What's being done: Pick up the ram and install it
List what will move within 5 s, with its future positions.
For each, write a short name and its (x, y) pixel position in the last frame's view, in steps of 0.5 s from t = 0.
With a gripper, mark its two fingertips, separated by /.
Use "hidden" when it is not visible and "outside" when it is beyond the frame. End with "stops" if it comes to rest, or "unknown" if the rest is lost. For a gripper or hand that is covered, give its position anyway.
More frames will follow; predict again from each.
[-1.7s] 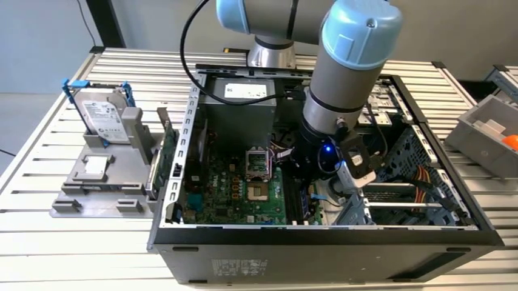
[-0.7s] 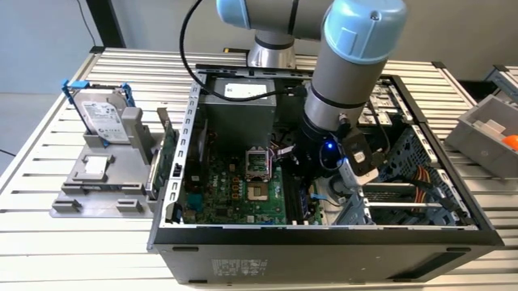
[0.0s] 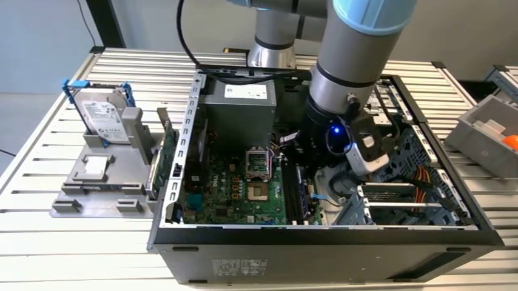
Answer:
gripper: (331, 172)/(285, 171) (308, 173)/(308, 173) (308, 172)/(308, 172) stops

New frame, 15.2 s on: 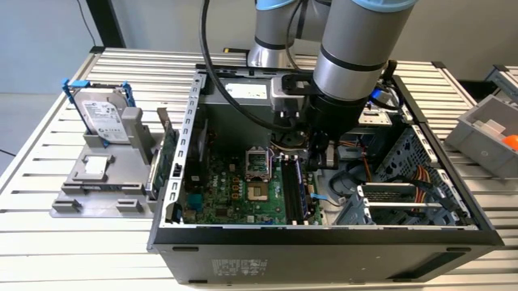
gripper: (311, 168)/(311, 168) (311, 168)/(311, 168) (311, 168)/(311, 168) (310, 169)/(310, 169) (308, 171)/(308, 171) (306, 174)/(306, 174) (305, 177)/(305, 177) (304, 179)/(304, 179) (303, 182)/(303, 182) (303, 181)/(303, 181) (306, 174)/(306, 174)

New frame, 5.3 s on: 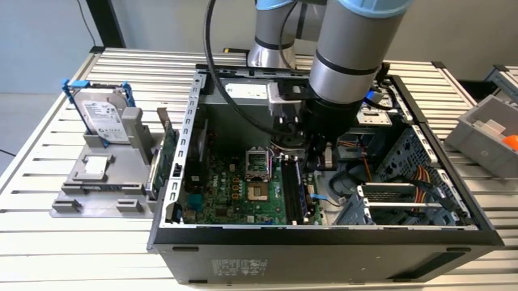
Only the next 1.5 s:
gripper: (307, 170)/(307, 170) (310, 162)/(310, 162) (313, 155)/(313, 155) (313, 155)/(313, 155)

